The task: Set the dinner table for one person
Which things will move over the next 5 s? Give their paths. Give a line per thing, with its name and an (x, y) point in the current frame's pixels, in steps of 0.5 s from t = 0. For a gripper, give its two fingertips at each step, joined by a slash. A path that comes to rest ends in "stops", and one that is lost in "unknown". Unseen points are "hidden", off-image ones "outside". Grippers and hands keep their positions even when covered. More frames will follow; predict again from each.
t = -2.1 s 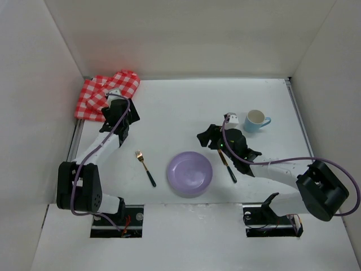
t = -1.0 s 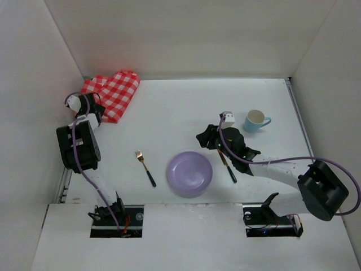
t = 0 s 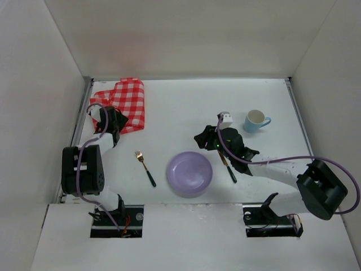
red checkered cloth: (121, 107) (121, 107) (121, 107) (135, 111) (165, 117) (166, 115) (164, 117) (164, 117) (164, 117) (164, 117) (175, 109)
left gripper: (115, 119)/(126, 119) (113, 121)/(121, 119) (113, 119)/(118, 116) (140, 116)/(144, 116) (197, 109)/(201, 110) (196, 104)/(202, 110) (158, 113)/(171, 125) (133, 125)/(147, 137) (136, 128)/(148, 138) (142, 134)/(148, 138) (143, 133)/(148, 135)
right gripper: (194, 137)/(200, 148) (193, 137)/(200, 148) (192, 138)/(199, 148) (199, 135)/(204, 146) (215, 128)/(217, 139) (220, 127)/(220, 138) (204, 126)/(205, 140) (178, 114)/(180, 134) (167, 100)/(173, 118) (180, 106)/(183, 110) (221, 100)/(223, 104)

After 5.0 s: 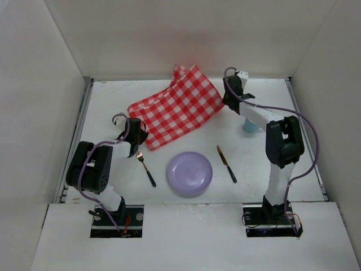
left gripper: (143, 133)/(148, 135) (134, 121)/(140, 126) (142, 121)/(153, 131) (145, 135)/(152, 139) (142, 130)/(149, 134) (142, 126)/(151, 134) (145, 129)/(152, 136) (144, 131)/(150, 135) (142, 133)/(146, 135) stops
right gripper: (223, 100)/(224, 103) (220, 107)/(223, 111) (216, 113)/(219, 117) (217, 119)/(220, 123) (217, 130)/(223, 136) (211, 111)/(217, 118) (212, 114)/(216, 119) stops

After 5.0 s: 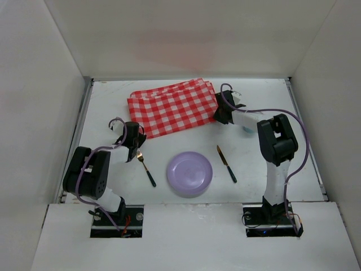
red checkered cloth: (173, 108) (177, 112) (182, 117) (184, 121) (186, 124) stops
purple plate: (190, 173) (190, 173) (190, 173) (190, 173) (190, 173) (190, 173) (190, 173) (190, 173) (191, 152) (190, 121) (185, 126)
left gripper: (143, 135)/(146, 137) (142, 136)/(146, 137) (142, 137)/(146, 139) (143, 141)/(148, 144) (145, 145)/(150, 150) (130, 136)/(144, 147) (134, 132)/(144, 139) (138, 128)/(145, 132) (133, 124)/(146, 134) (130, 129)/(147, 141) (131, 129)/(148, 141)
right gripper: (213, 116)/(216, 120) (215, 123)/(218, 127) (219, 135)/(221, 138) (222, 139)/(224, 142) (224, 143)/(227, 146) (212, 143)/(211, 151) (211, 155)/(211, 163) (211, 168)/(212, 174) (211, 152)/(214, 156) (209, 124)/(211, 128) (203, 126)/(205, 129)

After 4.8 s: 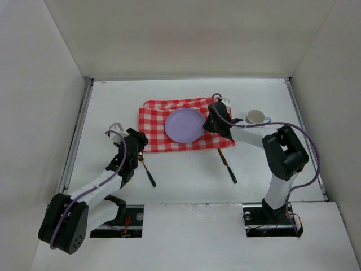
light blue mug: (256, 121) (256, 121) (256, 121) (256, 121) (256, 121) (256, 121) (256, 121) (251, 113) (236, 104) (212, 100) (212, 100)
left gripper: (131, 129)/(148, 141) (131, 129)/(148, 141) (132, 129)/(149, 142) (137, 131)/(152, 145) (140, 132)/(154, 146) stops
right gripper: (203, 125)/(205, 129) (202, 126)/(204, 129) (202, 120)/(200, 128) (241, 113)/(245, 120) (264, 113)/(270, 120) (262, 118)/(267, 124) (256, 121)/(259, 124) (253, 114)/(257, 117) (240, 104)/(242, 108) (216, 96)/(218, 100) (215, 96)/(218, 100)

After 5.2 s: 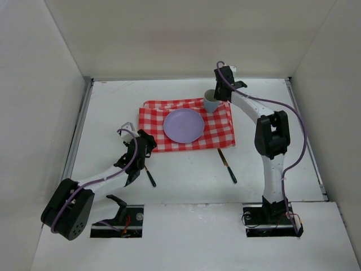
gold knife with dark handle: (227, 164) (227, 164) (227, 164) (227, 164) (225, 166) (219, 167) (212, 157) (212, 129) stops
right gripper: (215, 97)/(218, 100) (218, 109)/(224, 115) (232, 139)/(231, 151) (221, 155)/(225, 165) (221, 165)/(227, 165) (217, 166)/(221, 165) (210, 157)/(214, 156) (210, 129)/(214, 129) (210, 130)/(214, 129) (209, 129)/(214, 131) (212, 116)/(212, 132)

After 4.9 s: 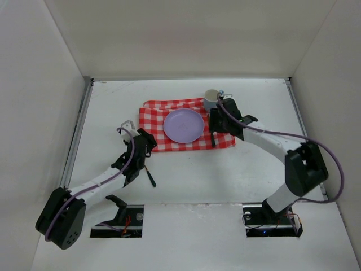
gold fork with dark handle: (146, 168) (146, 168) hidden hidden hidden hidden hidden (157, 128) stops
left gripper: (140, 129)/(156, 144) (141, 153)/(155, 158) (144, 170)/(155, 170) (147, 172)/(151, 171) (142, 172)/(145, 171) (149, 154)/(152, 154) (156, 134)/(159, 134) (156, 131)/(159, 131) (155, 132)/(160, 132) (149, 134)/(158, 136) (136, 141)/(146, 146)
right gripper: (210, 114)/(210, 131) (222, 126)/(224, 138) (218, 125)/(220, 137) (216, 125)/(218, 136) (215, 125)/(217, 136) (214, 125)/(217, 136) (214, 126)/(216, 136) (213, 127)/(215, 138) (212, 128)/(214, 139) (215, 127)/(218, 139) (233, 123)/(234, 136)

